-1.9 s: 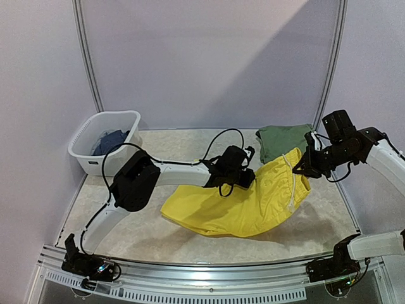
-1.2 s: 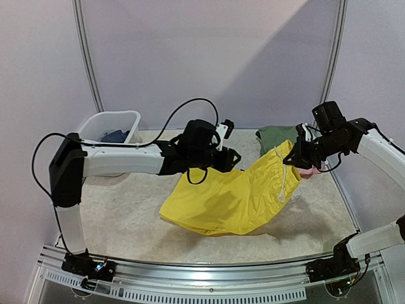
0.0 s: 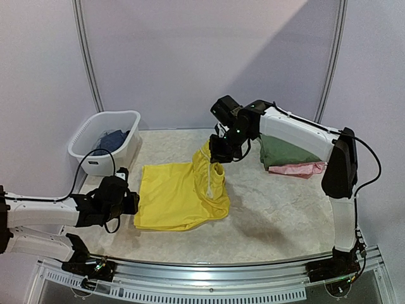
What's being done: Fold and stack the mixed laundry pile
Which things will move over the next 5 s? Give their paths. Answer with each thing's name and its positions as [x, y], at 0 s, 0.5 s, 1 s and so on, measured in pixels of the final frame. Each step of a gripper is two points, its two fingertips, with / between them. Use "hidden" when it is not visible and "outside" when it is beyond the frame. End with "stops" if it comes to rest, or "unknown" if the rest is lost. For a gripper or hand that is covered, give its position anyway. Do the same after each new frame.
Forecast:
yellow shorts: [185, 193] [186, 193] [178, 193] [172, 195] [169, 198] [169, 198] [170, 196] stops
robot's left gripper: [128, 197]/[139, 198] [129, 200]/[139, 199] [136, 202]/[141, 202] [139, 202]/[143, 201] [138, 201]/[143, 201] [120, 189]/[126, 188] [142, 183]/[148, 183] [148, 181]/[153, 181] [143, 185]/[148, 185] stops
robot's right gripper: [212, 161]/[215, 162] [218, 164]/[221, 164] [192, 170]/[195, 171] [172, 172]/[175, 173] [159, 173]/[167, 178] [148, 170]/[161, 180] [184, 179]/[203, 183] [201, 191]/[218, 194] [203, 200]/[215, 204] [203, 202]/[212, 207] [206, 206]/[210, 209]

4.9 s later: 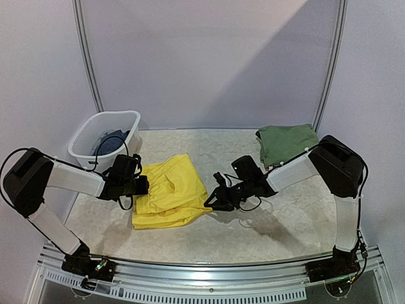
yellow shorts: [170, 193] [175, 196] [181, 202] stops
robot's left gripper: [143, 185]/[148, 184] [147, 184]/[151, 184] [151, 190]/[154, 190] [149, 189]/[154, 190] [166, 180]/[177, 188] [219, 207]/[227, 227] [225, 223]/[228, 238] [224, 222]/[225, 228] [215, 217]/[215, 217] [212, 215]/[212, 215] [211, 213]/[211, 213]
robot's right gripper: [205, 205]/[210, 208] [211, 212]/[211, 213] [224, 227]/[225, 227] [226, 222]/[236, 225] [245, 210]/[266, 213] [266, 203]/[288, 209] [269, 205]/[290, 211] [268, 207]/[289, 213] [253, 204]/[270, 212] [213, 199]/[224, 209] [202, 199]/[210, 211]

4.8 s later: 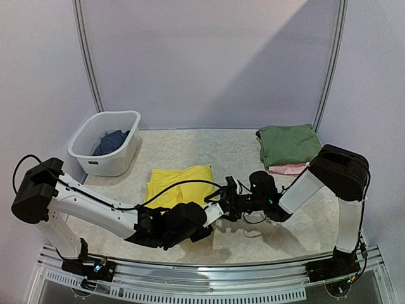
yellow shorts: [180, 200] [182, 203] [184, 205] [185, 207] [185, 210] [184, 211] [189, 207] [205, 178] [239, 161] [256, 154] [271, 146]
robot's left gripper: [211, 213]/[211, 213] [212, 216]/[212, 216] [214, 220]/[214, 220] [215, 224]/[216, 224] [214, 228]/[221, 249] [200, 220]/[212, 249] [155, 201]/[176, 225] [135, 200]/[158, 222] [130, 198]/[153, 219] stops
robot's right gripper: [205, 201]/[213, 213] [200, 199]/[206, 210] [199, 200]/[204, 209] [200, 203]/[203, 208] [201, 206]/[203, 208] [200, 208]/[202, 209] [204, 199]/[204, 199] [220, 165]/[221, 165] [251, 146]/[251, 146] [264, 133]/[265, 133] [281, 128]/[282, 128]

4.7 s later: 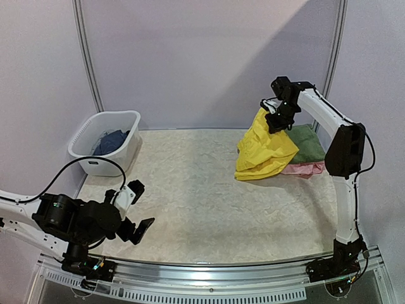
yellow shorts: [264, 151] [277, 142] [287, 139] [295, 140] [295, 144] stops
robot's left gripper: [131, 200]/[154, 221] [132, 200]/[154, 222] [132, 200]/[154, 222] [132, 200]/[154, 222] [132, 200]/[154, 222] [132, 200]/[154, 222] [133, 201]/[155, 223] [135, 200]/[157, 222] [138, 199]/[160, 221] [138, 201]/[161, 222] [140, 204]/[162, 225]
robot's right gripper: [271, 132]/[272, 132] [284, 125]/[285, 125] [303, 123]/[304, 123] [310, 128]/[311, 128] [307, 131]/[314, 133] [309, 121]/[322, 128] [304, 111]/[310, 114] [297, 126]/[302, 129] [295, 121]/[303, 127] [288, 92]/[299, 97] [269, 124]/[281, 126]

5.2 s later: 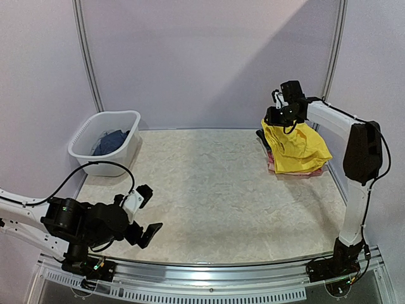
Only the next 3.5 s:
robot's left gripper: [140, 205]/[162, 226] [139, 205]/[161, 225] [138, 204]/[160, 224] [139, 201]/[162, 221] [144, 196]/[167, 216] [149, 186]/[173, 203] [127, 175]/[152, 184] [115, 182]/[140, 189]
robot's right gripper: [266, 120]/[275, 121] [265, 128]/[273, 128] [260, 131]/[269, 131] [263, 104]/[277, 105] [263, 126]/[280, 127] [262, 156]/[286, 154] [280, 175]/[300, 174] [292, 178]/[310, 179]

